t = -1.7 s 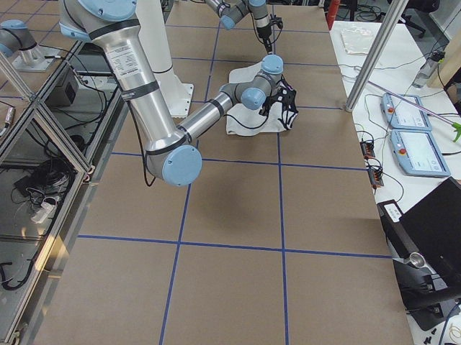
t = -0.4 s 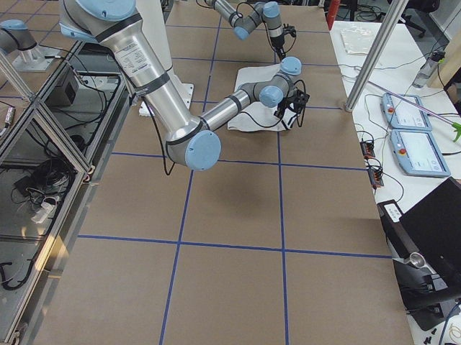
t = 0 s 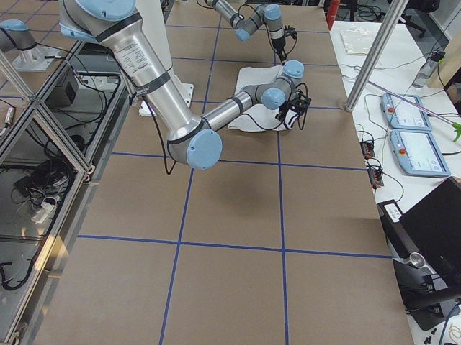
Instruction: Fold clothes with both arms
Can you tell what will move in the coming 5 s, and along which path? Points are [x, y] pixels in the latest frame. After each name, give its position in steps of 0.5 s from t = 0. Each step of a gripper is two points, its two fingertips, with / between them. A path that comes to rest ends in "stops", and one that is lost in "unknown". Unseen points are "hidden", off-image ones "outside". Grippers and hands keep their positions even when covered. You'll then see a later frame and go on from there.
robot's left gripper: [283, 65]/[283, 65] [285, 62]/[285, 62] [282, 59]/[282, 59] [282, 60]/[283, 60] [283, 61]/[283, 61] [284, 60]/[287, 64] [284, 55]/[290, 61] [284, 53]/[290, 58] stops
robot's right gripper: [281, 120]/[281, 121] [285, 116]/[285, 117] [286, 116]/[286, 117] [286, 118]/[286, 118] [285, 117]/[285, 117] [287, 114]/[282, 122] [272, 109]/[267, 124] [251, 111]/[248, 125] [245, 116]/[241, 129] [242, 121]/[238, 132] [240, 127]/[239, 128]

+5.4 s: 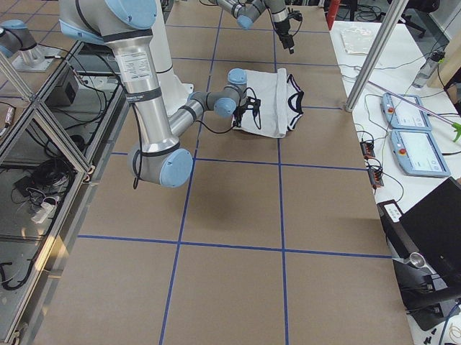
light grey shirt with black trim: [267, 103] [257, 112] [242, 117] [225, 121] [210, 124] [210, 124] [210, 124] [210, 124] [210, 124] [210, 124] [219, 119]
robot's left gripper: [285, 50]/[291, 54] [284, 48]/[289, 52] [280, 49]/[284, 54] [277, 49]/[280, 55] [272, 52]/[274, 57] [242, 67]/[244, 72] [221, 84]/[224, 91] [220, 86]/[223, 92] [220, 85]/[223, 92] [221, 88]/[222, 90] [224, 84]/[224, 85]
robot's right gripper: [239, 127]/[238, 127] [228, 131]/[228, 132] [200, 126]/[200, 126] [163, 120]/[163, 121] [168, 113]/[164, 123] [198, 98]/[192, 113] [218, 94]/[211, 109] stops

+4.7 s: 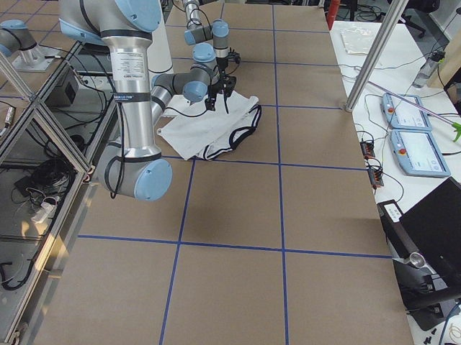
light grey shirt with black trim: [210, 124] [225, 117] [240, 110] [251, 106] [260, 103] [264, 102] stops
robot's left gripper: [221, 88]/[221, 89] [231, 82]/[231, 82] [256, 80]/[256, 80] [287, 82]/[287, 82] [299, 83]/[299, 83] [305, 75]/[307, 79] [297, 61]/[299, 68] [286, 52]/[287, 58] [283, 51]/[284, 57] stops
robot's right gripper: [220, 95]/[214, 110] [222, 96]/[215, 111] [226, 97]/[220, 112] [228, 97]/[221, 112] [228, 98]/[222, 113] [230, 98]/[224, 113] [234, 97]/[230, 109] [239, 96]/[238, 107] [240, 94]/[240, 103] [235, 100]/[236, 108] [234, 104]/[235, 111]

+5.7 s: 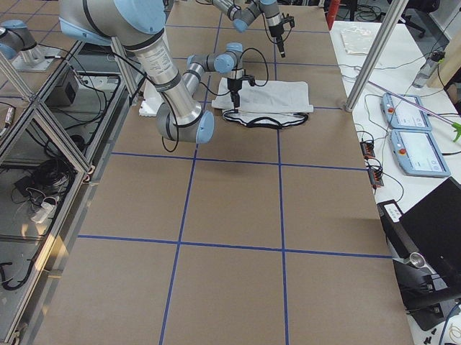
robot's right gripper: [233, 107]/[236, 113] [233, 113]/[236, 120] [234, 117]/[238, 124] [243, 107]/[247, 115] [250, 105]/[255, 113] [253, 107]/[258, 115] [253, 109]/[258, 116] [253, 110]/[258, 117] [257, 112]/[261, 119] [261, 119]/[266, 127] [264, 118]/[269, 127]

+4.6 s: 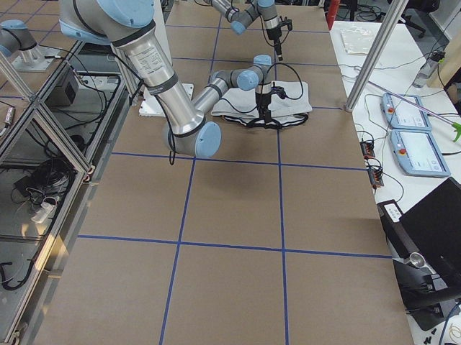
robot's left gripper: [280, 55]/[280, 61] [280, 55]/[280, 61] [280, 55]/[280, 61] [279, 55]/[280, 61] [280, 55]/[280, 61] [280, 55]/[280, 62] [279, 56]/[280, 62] [279, 56]/[279, 62] [270, 56]/[270, 60] [247, 65]/[249, 69] [231, 76]/[236, 81]
robot's right gripper: [261, 120]/[266, 128] [264, 117]/[270, 126] [275, 104]/[281, 112] [281, 106]/[287, 113] [280, 111]/[286, 118] [287, 116]/[294, 123] [297, 124]/[304, 133] [297, 117]/[305, 127] [287, 109]/[292, 122] [274, 106]/[276, 121] [267, 103]/[268, 118]

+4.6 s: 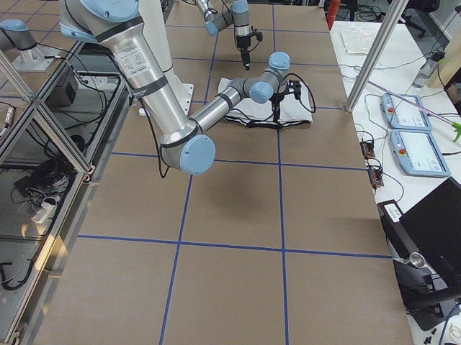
robot's left gripper: [245, 67]/[247, 71] [230, 76]/[235, 81] [226, 76]/[232, 82] [222, 78]/[228, 84] [219, 81]/[224, 85] [218, 81]/[223, 86] [218, 81]/[223, 86] [218, 82]/[223, 86] [219, 82]/[223, 86] [222, 84]/[223, 84] [223, 82]/[225, 84]
robot's right gripper: [273, 106]/[275, 120] [267, 103]/[268, 117] [266, 103]/[267, 118] [266, 104]/[267, 119] [266, 104]/[267, 119] [266, 105]/[267, 119] [266, 105]/[267, 120] [266, 107]/[266, 122] stops

